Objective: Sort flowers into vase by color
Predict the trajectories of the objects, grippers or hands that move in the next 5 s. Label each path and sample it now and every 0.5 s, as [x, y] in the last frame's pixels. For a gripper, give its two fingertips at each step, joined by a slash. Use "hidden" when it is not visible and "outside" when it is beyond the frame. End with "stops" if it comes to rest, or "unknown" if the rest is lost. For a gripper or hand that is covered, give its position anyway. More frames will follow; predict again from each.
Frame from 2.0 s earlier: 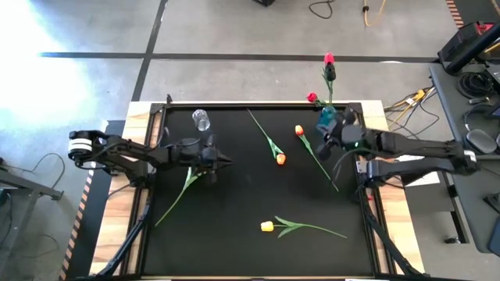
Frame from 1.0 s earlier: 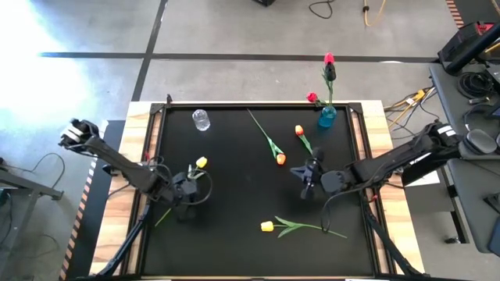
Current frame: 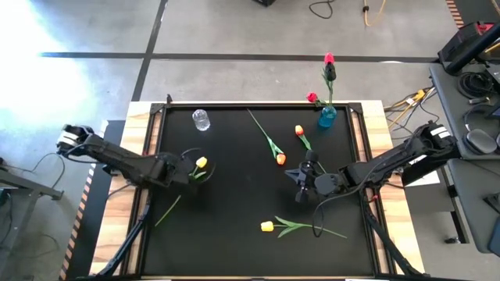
yellow tulip: [185, 187] [185, 186] [186, 185] [189, 167] [198, 125] [188, 97] [189, 88] [196, 90] [190, 88] [192, 93] [195, 98]
left gripper: [182, 176]/[195, 185] [185, 176]/[195, 183] [189, 177]/[194, 181] [195, 161]/[198, 163] [205, 120]/[207, 123] [187, 94]/[190, 96] [185, 84]/[189, 86] [193, 85]/[196, 87] [186, 84]/[189, 86] [189, 90]/[192, 92] [191, 95]/[195, 98]

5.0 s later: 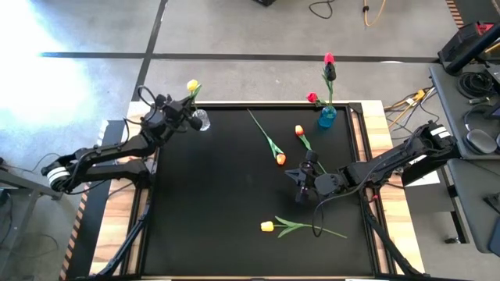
yellow tulip: [195, 98] [198, 100] [200, 101] [203, 104] [205, 108] stops
orange tulip: [314, 155] [314, 155] [314, 155] [314, 155] [314, 155] [314, 155] [314, 155] [314, 155] [309, 156] [295, 158] [277, 156]
left gripper: [191, 95]/[195, 98] [188, 96]/[195, 104] [187, 99]/[196, 110] [190, 108]/[197, 119] [193, 118]/[198, 128] [195, 126]/[199, 135] [196, 127]/[200, 136] [196, 127]/[200, 137] [196, 128]/[200, 137] [195, 128]/[199, 138] [188, 125]/[192, 134]
right gripper: [284, 173]/[285, 171] [284, 173]/[285, 171] [284, 173]/[284, 171] [280, 174]/[281, 170] [276, 175]/[277, 169] [276, 173]/[279, 165] [294, 158]/[300, 150] [305, 152]/[311, 147] [302, 151]/[305, 149] [288, 154]/[291, 151] [268, 151]/[270, 148]

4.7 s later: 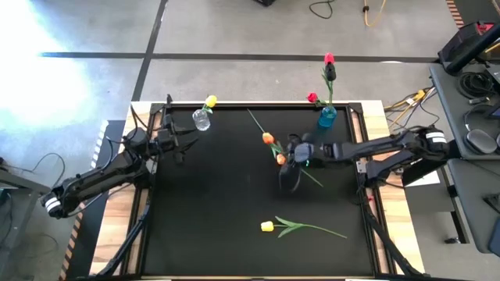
yellow tulip: [206, 110] [206, 110] [206, 110] [206, 109] [207, 106] [207, 103] [208, 101] stops
orange tulip: [290, 159] [269, 153] [230, 139] [203, 116] [197, 102] [196, 97] [198, 99] [200, 105] [202, 110] stops
left gripper: [195, 129]/[199, 138] [182, 123]/[187, 132] [174, 116]/[179, 125] [169, 108]/[175, 117] stops
right gripper: [283, 155]/[285, 152] [258, 149]/[259, 146] [219, 134]/[220, 131] [193, 110]/[195, 107] [189, 96]/[191, 94] [189, 93]/[192, 91] [190, 95]/[196, 90] [189, 99]/[202, 90] [190, 103]/[206, 91] [192, 106]/[209, 91] [194, 109]/[210, 93]

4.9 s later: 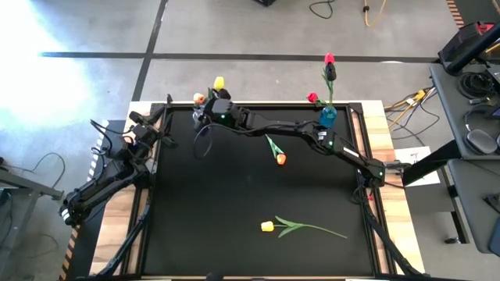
left gripper: [166, 105]/[173, 113] [166, 105]/[173, 113] [166, 105]/[173, 113] [166, 105]/[173, 113] [169, 107]/[175, 115] [180, 137]/[182, 143] [196, 154]/[197, 157] [220, 150]/[220, 155] [252, 137]/[247, 150] [262, 129]/[256, 141] [264, 127]/[258, 139]
right gripper: [193, 108]/[209, 91] [197, 115]/[212, 101] [201, 123]/[215, 110] [211, 140]/[224, 130] [227, 153]/[235, 144] [263, 162]/[268, 155] [280, 162]/[284, 159] [281, 164]/[284, 161] [281, 171]/[283, 169] [281, 172]/[282, 170] [284, 169]/[287, 165]

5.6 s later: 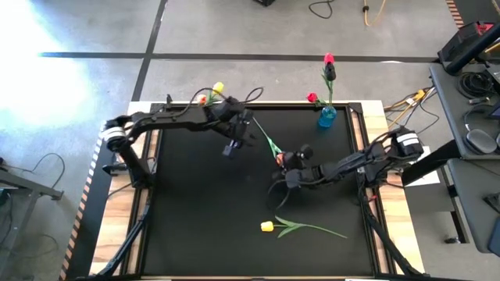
orange tulip: [269, 140] [269, 140] [266, 144] [260, 154] [258, 159] [258, 160] [258, 162] [260, 163] [249, 153] [231, 137] [198, 118]
left gripper: [256, 137]/[252, 146] [238, 143]/[236, 147] [236, 147]/[235, 152] [245, 153]/[243, 162] [251, 155]/[248, 166] [254, 156]/[251, 166] [257, 156]/[253, 166] [256, 159]/[254, 165] [247, 151]/[246, 155] [233, 135]/[233, 138] [207, 115]/[208, 118]
right gripper: [277, 162]/[285, 154] [273, 155]/[283, 147] [273, 153]/[279, 148] [276, 158]/[278, 154] [277, 160]/[278, 156] stops

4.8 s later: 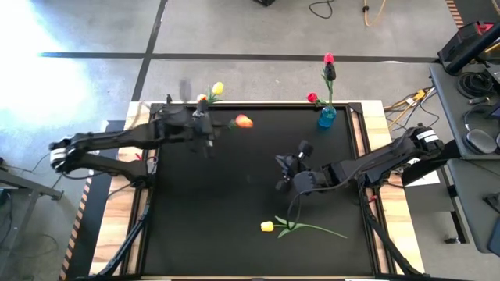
orange tulip: [220, 127] [183, 106] [177, 91] [185, 87] [192, 87] [193, 87] [195, 88] [197, 94] [201, 94] stops
left gripper: [224, 125]/[224, 128] [188, 103]/[190, 105] [178, 89]/[181, 91] [185, 85]/[188, 87] [192, 85]/[195, 87] [193, 86]/[196, 88] [194, 87]/[197, 89] [193, 84]/[201, 91] [189, 89]/[197, 97] [191, 105]/[197, 113] [197, 117]/[201, 126]
right gripper: [276, 159]/[277, 155] [276, 162]/[277, 159] [276, 162]/[277, 160] [276, 162]/[277, 160] [276, 162]/[277, 160] [276, 162]/[277, 160] [276, 162]/[277, 160] [276, 162]/[277, 160] [276, 163]/[277, 161] [279, 178]/[281, 174] [285, 201]/[288, 194]

